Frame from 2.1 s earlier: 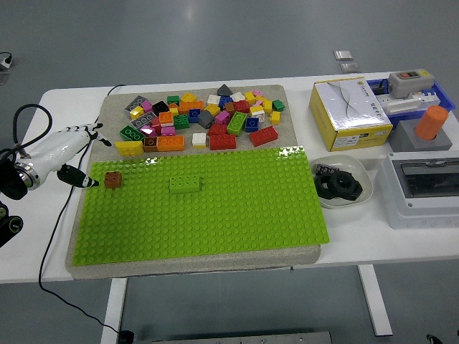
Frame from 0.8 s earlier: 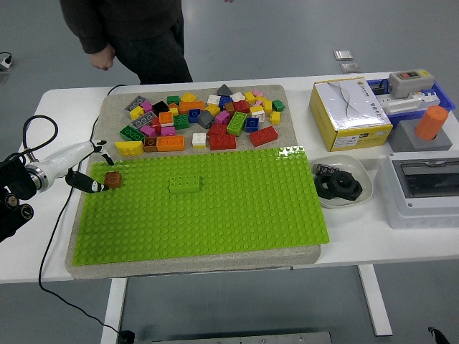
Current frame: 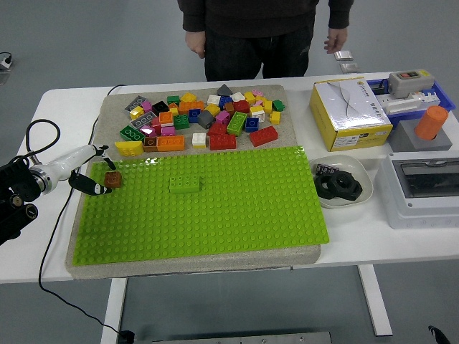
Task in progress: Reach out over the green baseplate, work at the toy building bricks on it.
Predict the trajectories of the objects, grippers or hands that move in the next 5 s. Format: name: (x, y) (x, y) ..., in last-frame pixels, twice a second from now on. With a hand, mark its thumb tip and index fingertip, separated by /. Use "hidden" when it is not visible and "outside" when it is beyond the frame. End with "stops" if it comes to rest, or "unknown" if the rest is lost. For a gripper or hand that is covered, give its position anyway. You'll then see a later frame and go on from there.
left robot hand: (112, 191)/(115, 169) (112, 190)/(115, 171) (113, 191)/(118, 171) (115, 190)/(117, 171) (114, 191)/(116, 171) (110, 185)/(113, 167) (105, 184)/(110, 168) (103, 179)/(109, 158) (103, 193)/(111, 158) (108, 190)/(113, 164) (114, 187)/(117, 168)
human hand on the left: (203, 57)/(199, 54) (216, 51)/(212, 50) (218, 62)/(214, 65) (217, 65)/(214, 69) (219, 67)/(216, 70) (219, 67)/(215, 70) (220, 66)/(217, 70) (221, 69)/(217, 72) (220, 67)/(217, 70) (220, 64)/(217, 68) (220, 62)/(217, 66)
human hand on the right: (325, 44)/(326, 49) (356, 56)/(356, 62) (331, 63)/(333, 67) (324, 61)/(326, 65) (329, 62)/(331, 66) (322, 61)/(323, 65) stops

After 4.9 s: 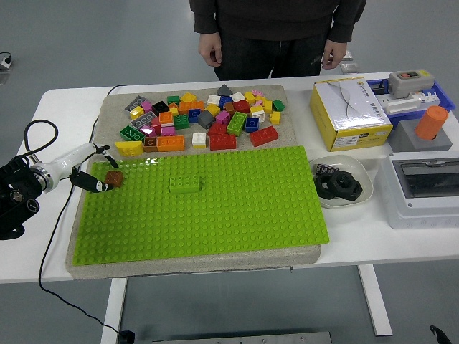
left robot hand: (113, 187)/(117, 167) (115, 188)/(115, 171) (115, 188)/(115, 171) (114, 187)/(114, 170) (113, 187)/(113, 170) (113, 187)/(113, 170) (114, 187)/(115, 170) (114, 187)/(116, 171) (115, 187)/(117, 171) (109, 181)/(110, 165) (105, 179)/(107, 163)
human hand on the left: (220, 62)/(217, 66) (222, 63)/(218, 67) (217, 35)/(213, 38) (191, 24)/(187, 30) (157, 13)/(153, 21) (117, 23)/(116, 28) (90, 30)/(89, 34) outside outside outside outside
human hand on the right: (323, 64)/(324, 68) (326, 64)/(327, 69) (326, 63)/(328, 67) (303, 48)/(305, 54) (239, 51)/(242, 56) (193, 73)/(197, 78) (134, 76)/(139, 81) (34, 70)/(41, 75) outside outside outside

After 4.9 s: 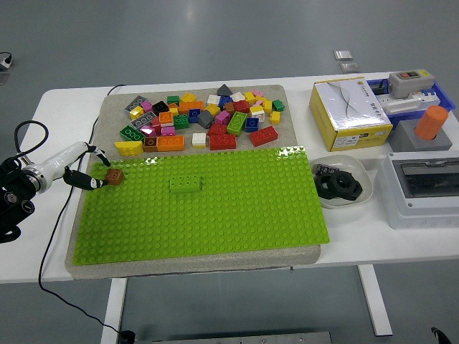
left robot hand: (108, 182)/(110, 166) (96, 166)/(95, 150) (105, 162)/(96, 135) (111, 181)/(110, 152) (115, 191)/(117, 164) (115, 187)/(116, 166) (117, 184)/(117, 165) (116, 183)/(117, 164) (115, 183)/(114, 165) (115, 183)/(115, 166) (116, 183)/(118, 166)

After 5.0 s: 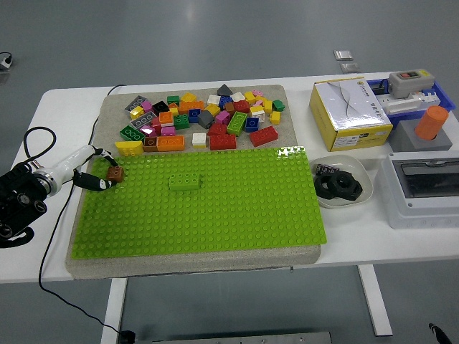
small brown brick: (115, 174) (116, 173) (115, 168) (100, 161) (79, 140) (139, 143) (178, 158) (181, 169) (180, 173) stops
left robot hand: (116, 183)/(118, 166) (118, 182)/(118, 165) (117, 177)/(113, 160) (104, 169)/(100, 152) (83, 150)/(78, 131) (144, 154)/(139, 133) (182, 167)/(177, 149) (186, 177)/(179, 161) (184, 181)/(177, 165) stops

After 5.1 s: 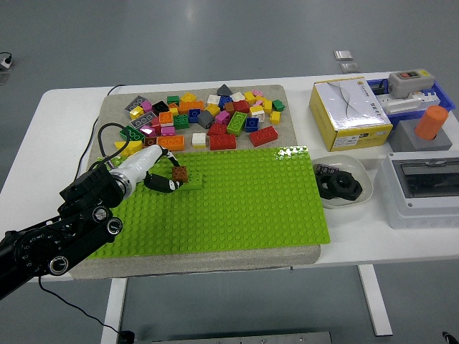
left robot hand: (183, 183)/(179, 166) (182, 184)/(178, 168) (182, 186)/(177, 167) (176, 183)/(172, 157) (154, 162)/(145, 131) (185, 136)/(172, 132) (193, 151)/(179, 156) (195, 163)/(180, 168) (192, 167)/(178, 171) (194, 169)/(180, 173) (194, 171)/(180, 174)

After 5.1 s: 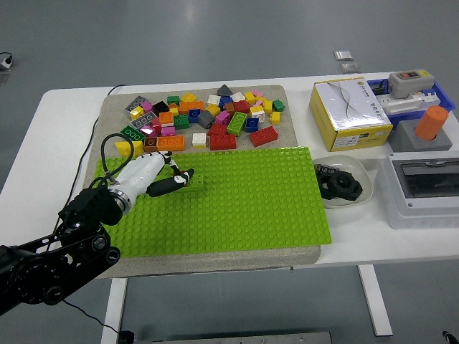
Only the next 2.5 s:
left robot hand: (194, 171)/(180, 174) (189, 166)/(177, 172) (172, 153)/(160, 148) (87, 147)/(103, 112) outside outside

